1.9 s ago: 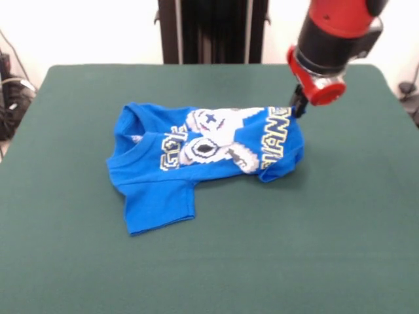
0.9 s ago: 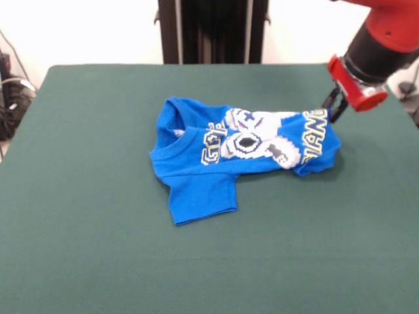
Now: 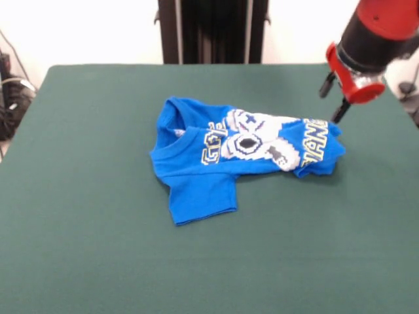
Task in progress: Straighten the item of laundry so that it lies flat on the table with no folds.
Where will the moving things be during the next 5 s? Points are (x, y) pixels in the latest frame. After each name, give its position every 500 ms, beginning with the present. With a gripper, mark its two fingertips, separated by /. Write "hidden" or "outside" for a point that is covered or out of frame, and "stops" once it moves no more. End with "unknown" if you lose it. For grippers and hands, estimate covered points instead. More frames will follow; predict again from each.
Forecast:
blue printed T-shirt: (238, 154) (238, 154) (238, 154) (238, 154) (238, 154) (238, 154) (235, 155) (222, 160) stops
gripper: (331, 120)/(323, 101) (317, 87)/(311, 67) (267, 94)/(262, 73) (242, 132)/(237, 110) (223, 169)/(218, 147) (203, 186)/(198, 164) (159, 203)/(157, 181) (143, 211)/(141, 189) (147, 213)/(141, 191) (111, 223)/(103, 201) (92, 233)/(84, 210)

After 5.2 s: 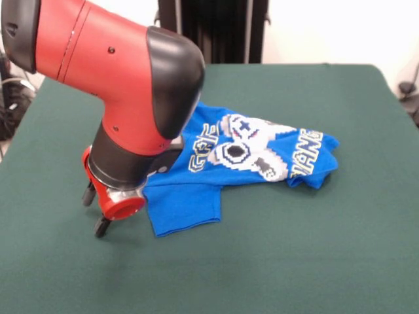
blue printed T-shirt: (223, 161) (223, 161) (223, 161) (223, 161) (223, 161) (223, 161) (223, 161) (221, 161) (219, 163) (202, 174) (164, 199)
gripper: (93, 233)/(85, 210) (95, 211)/(88, 188) (107, 205)/(100, 183) (141, 209)/(132, 187) (179, 210)/(167, 189) (206, 205)/(194, 184) (205, 198)/(194, 176) (190, 195)/(181, 173) (187, 197)/(178, 175) (172, 203)/(163, 182) (104, 234)/(96, 212)

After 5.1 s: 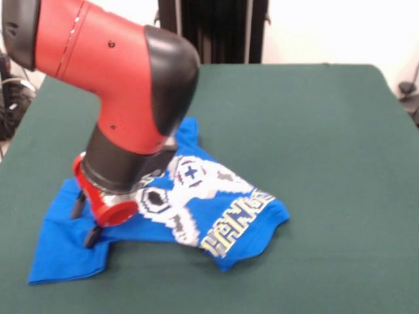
blue printed T-shirt: (160, 202) (139, 213) (137, 213) (138, 210) (139, 205) stops
gripper: (86, 243)/(77, 221) (59, 256)/(50, 234) (55, 256)/(46, 233) (66, 239)/(59, 217) (78, 203)/(73, 181) (100, 195)/(94, 173) (140, 176)/(134, 154) (159, 145)/(153, 122) (167, 151)/(160, 129) (178, 161)/(171, 140) (177, 158)/(171, 136)

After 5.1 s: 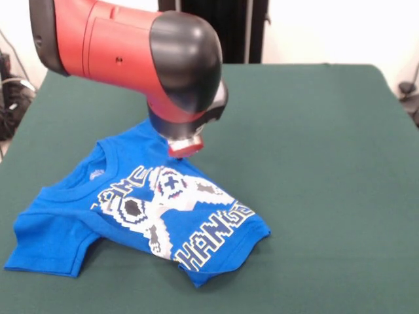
gripper: (178, 156)/(171, 135) (184, 103)/(178, 81) (188, 65)/(181, 42) (157, 134)/(146, 114) (182, 188)/(164, 170) (178, 215)/(162, 197) (168, 218)/(151, 199) (166, 219)/(147, 200) (150, 185)/(134, 166) (103, 147)/(92, 128) (129, 147)/(122, 127)

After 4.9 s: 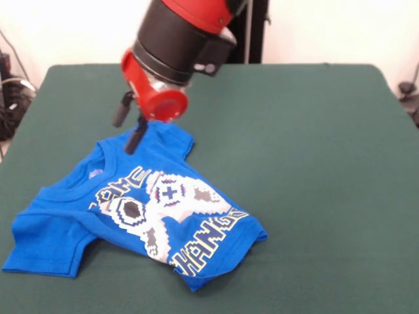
blue printed T-shirt: (137, 205) (137, 205) (138, 205) (138, 204) (138, 205) (138, 205) (138, 205) (138, 202) (137, 195) stops
gripper: (123, 147)/(115, 127) (163, 157)/(154, 137) (167, 167)/(159, 147) (169, 170)/(161, 150) (169, 170)/(161, 151) (170, 174)/(160, 155) (169, 173)/(160, 155) (168, 167)/(159, 150) (167, 146)/(159, 129) (158, 115)/(152, 99) (155, 114)/(149, 99)

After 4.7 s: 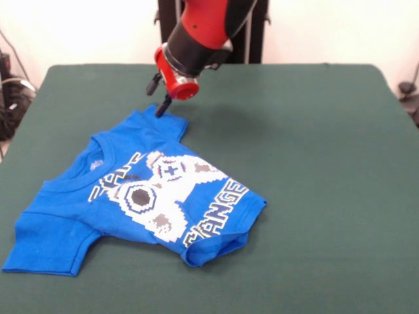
gripper: (156, 113)/(150, 97) (155, 114)/(149, 98) (153, 101)/(147, 85) (150, 88)/(144, 71) (134, 90)/(130, 73) (126, 102)/(122, 85) (126, 116)/(122, 98) (89, 87)/(86, 64) (79, 110)/(77, 88) (78, 132)/(75, 112) (111, 149)/(104, 128)

